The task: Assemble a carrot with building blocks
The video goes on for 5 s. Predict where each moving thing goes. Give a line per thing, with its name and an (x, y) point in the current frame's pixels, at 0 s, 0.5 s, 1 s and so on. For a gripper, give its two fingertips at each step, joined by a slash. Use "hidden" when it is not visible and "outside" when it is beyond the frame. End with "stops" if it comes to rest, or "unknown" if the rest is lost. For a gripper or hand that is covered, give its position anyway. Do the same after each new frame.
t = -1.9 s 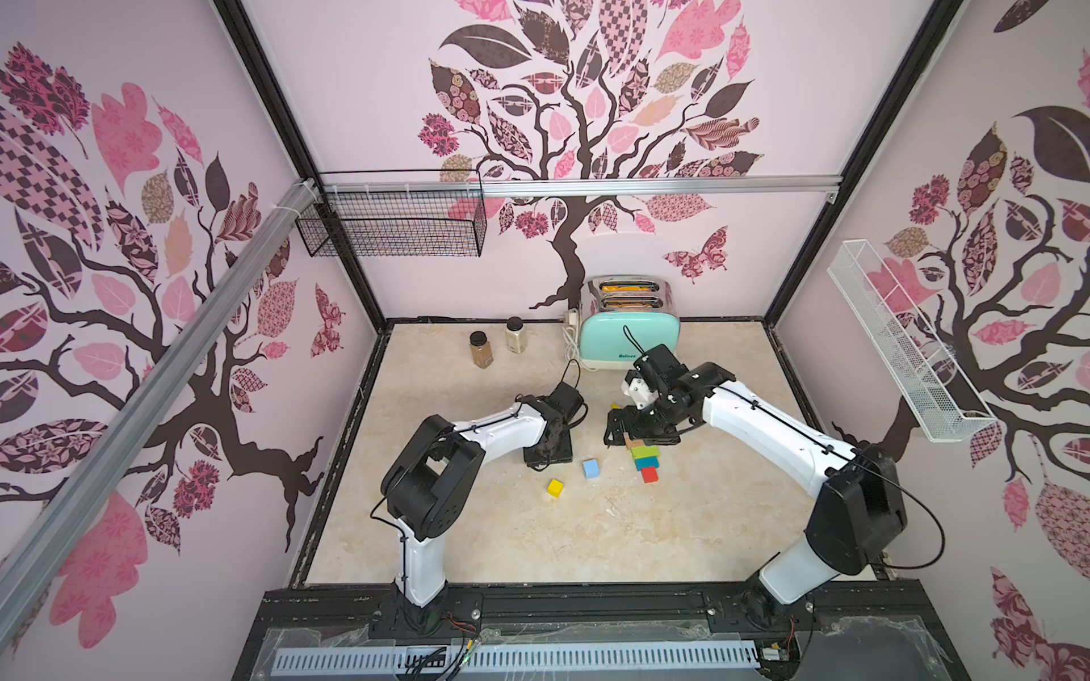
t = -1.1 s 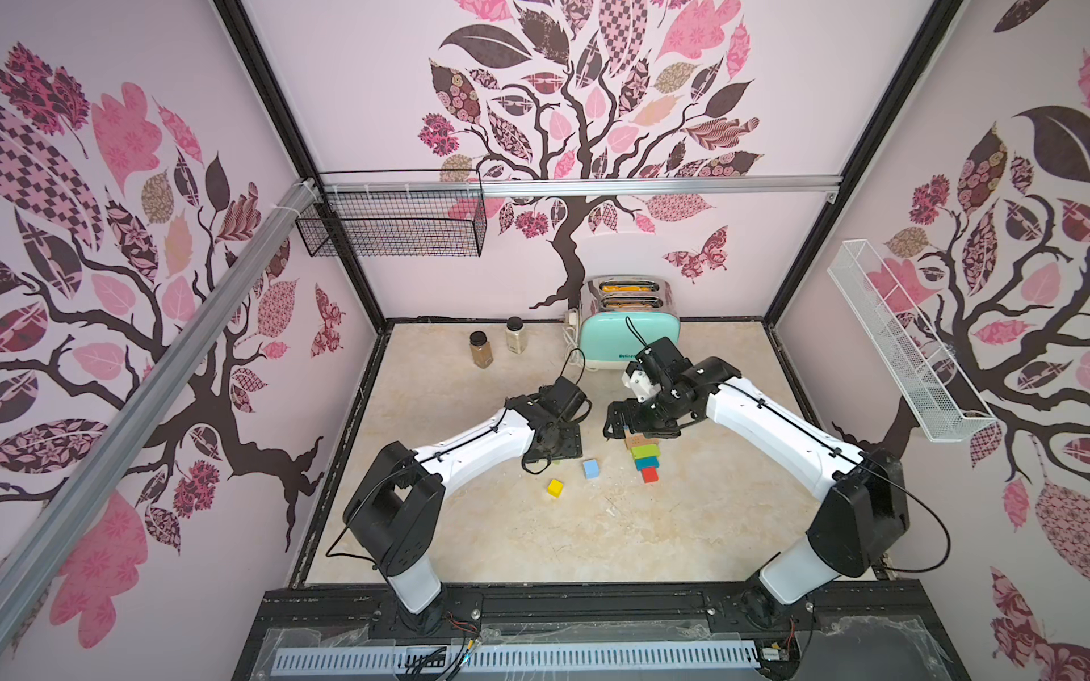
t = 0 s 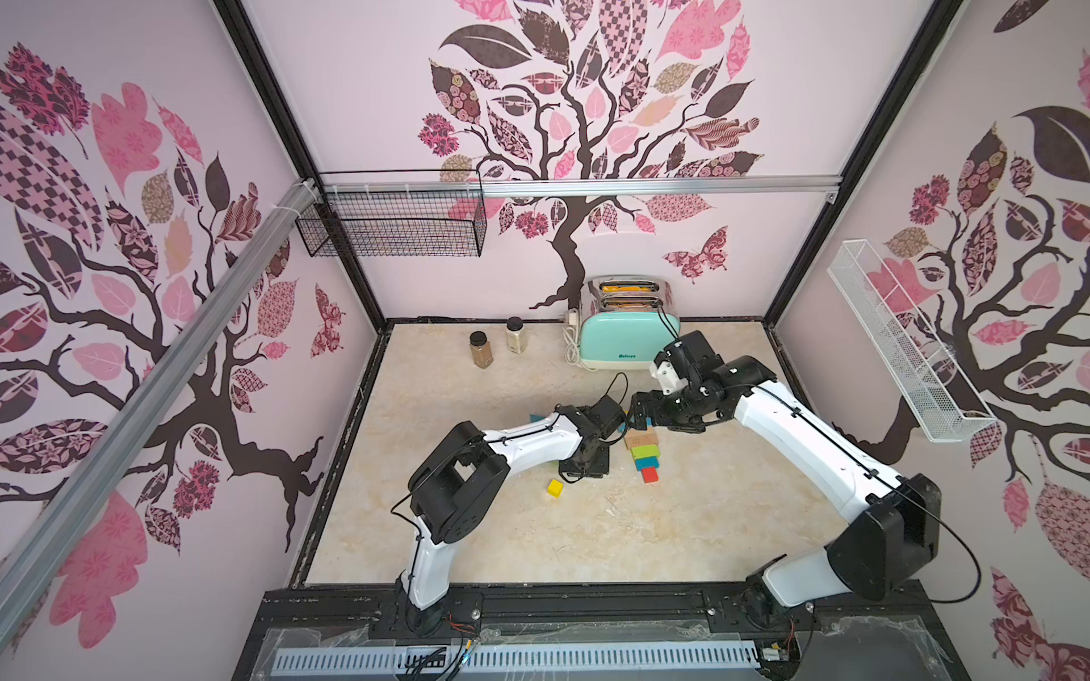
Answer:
robot's left gripper: (582, 470)/(595, 471) (550, 453)/(564, 454) (532, 465)/(545, 467) (539, 466)/(552, 468) (542, 463)/(555, 465) (538, 462)/(560, 464) (535, 457)/(565, 459) (538, 487)/(567, 491) (544, 489)/(560, 492) (539, 484)/(550, 486) (541, 478)/(552, 479)

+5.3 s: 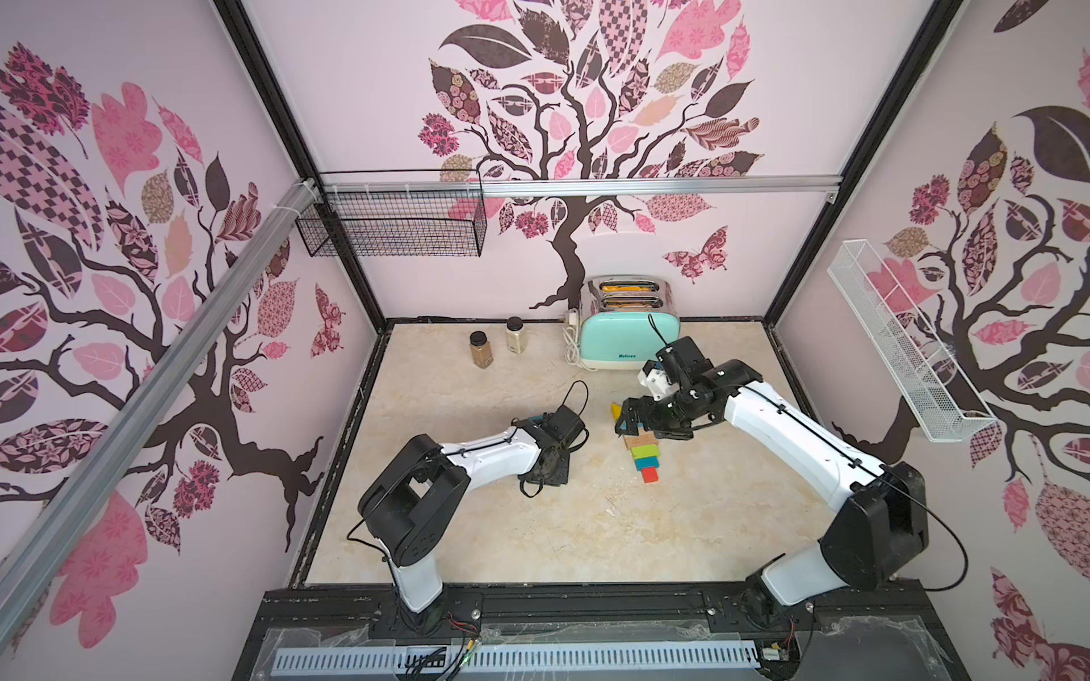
robot's left gripper: (542, 474)/(553, 476) (541, 473)/(557, 475) (533, 468)/(560, 470) (516, 425)/(542, 418) (526, 430)/(536, 427) (523, 429)/(532, 425) (522, 419)/(532, 416) (516, 415)/(531, 411) (512, 411)/(527, 407) (520, 402)/(539, 395) (533, 413)/(547, 409)
robot's right gripper: (615, 431)/(653, 434) (615, 430)/(652, 434) (614, 430)/(652, 434) (598, 408)/(634, 412) (592, 419)/(627, 421) stops

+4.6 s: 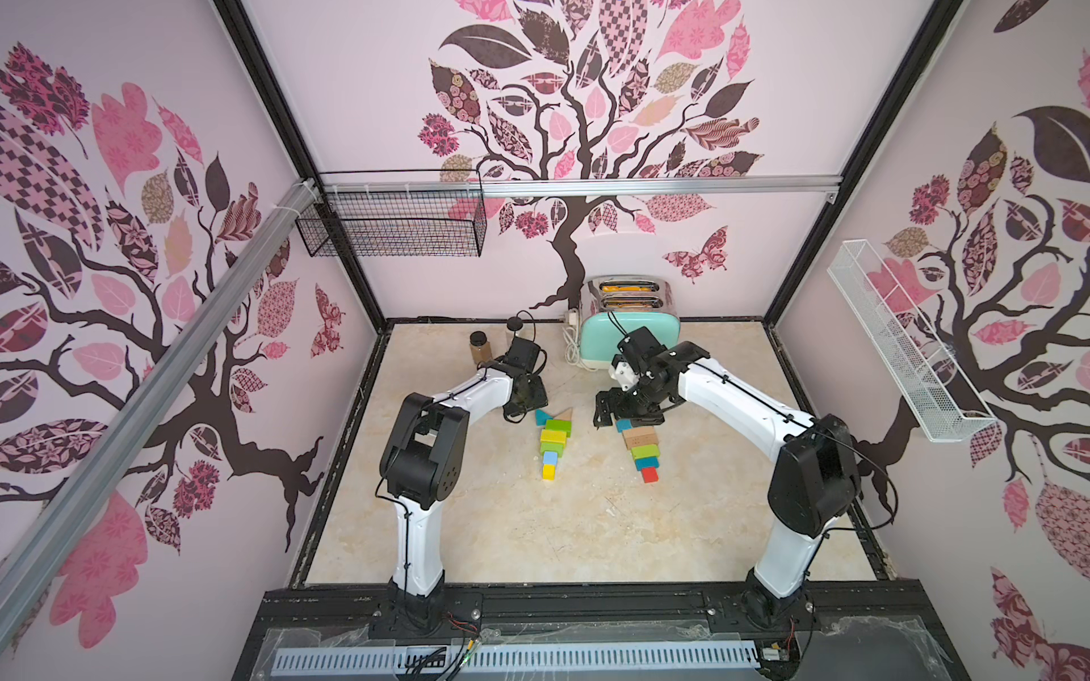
robot's left gripper: (524, 406)/(541, 400) (534, 413)/(547, 409) (537, 413)/(548, 410) (540, 414)/(551, 411) (533, 413)/(552, 408) (525, 419)/(533, 415) (532, 436)/(539, 433) (534, 438)/(541, 436) (527, 439)/(535, 436) (531, 450)/(539, 447) (533, 450)/(541, 448)

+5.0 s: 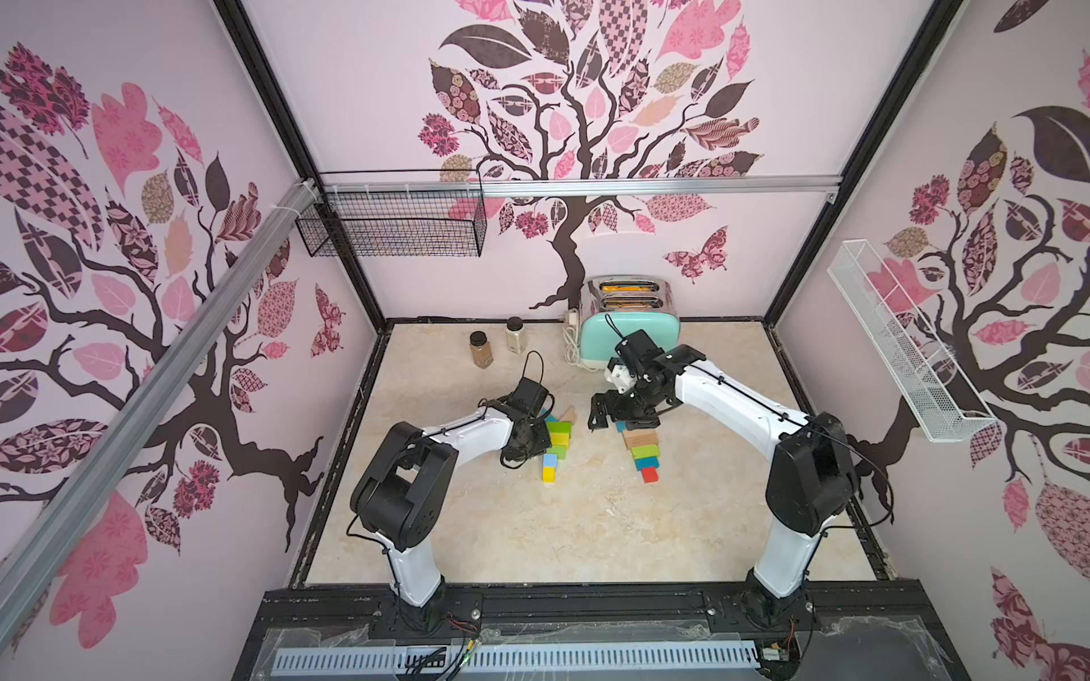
robot's left gripper: (533, 450)/(541, 448) (531, 451)/(541, 447) (524, 461)/(536, 456) (533, 463)/(544, 460) (528, 463)/(541, 459) (524, 472)/(536, 468) (530, 476)/(541, 473) (533, 474)/(544, 471) (527, 471)/(542, 466) (524, 480)/(540, 476) (527, 492)/(547, 487)

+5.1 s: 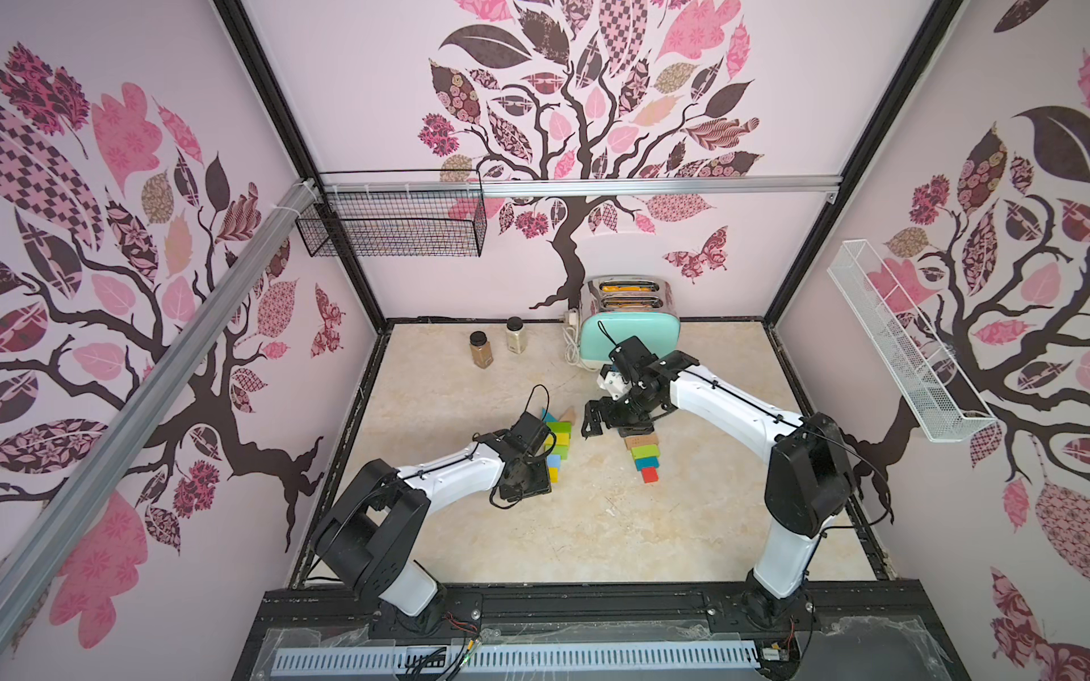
robot's left gripper: (527, 492)/(548, 487) (529, 490)/(550, 485) (532, 485)/(553, 480) (532, 484)/(553, 479) (520, 472)/(547, 466) (486, 429)/(524, 418) (454, 411)/(496, 398) (433, 408)/(475, 393) (423, 418)/(466, 405) (418, 416)/(460, 402) (405, 417)/(447, 401)
robot's right gripper: (582, 434)/(618, 434) (582, 434)/(618, 434) (582, 434)/(618, 434) (582, 434)/(618, 434) (583, 434)/(619, 434) (601, 422)/(639, 421) (668, 385)/(712, 390) (716, 401)/(759, 412) (713, 403)/(755, 413) stops

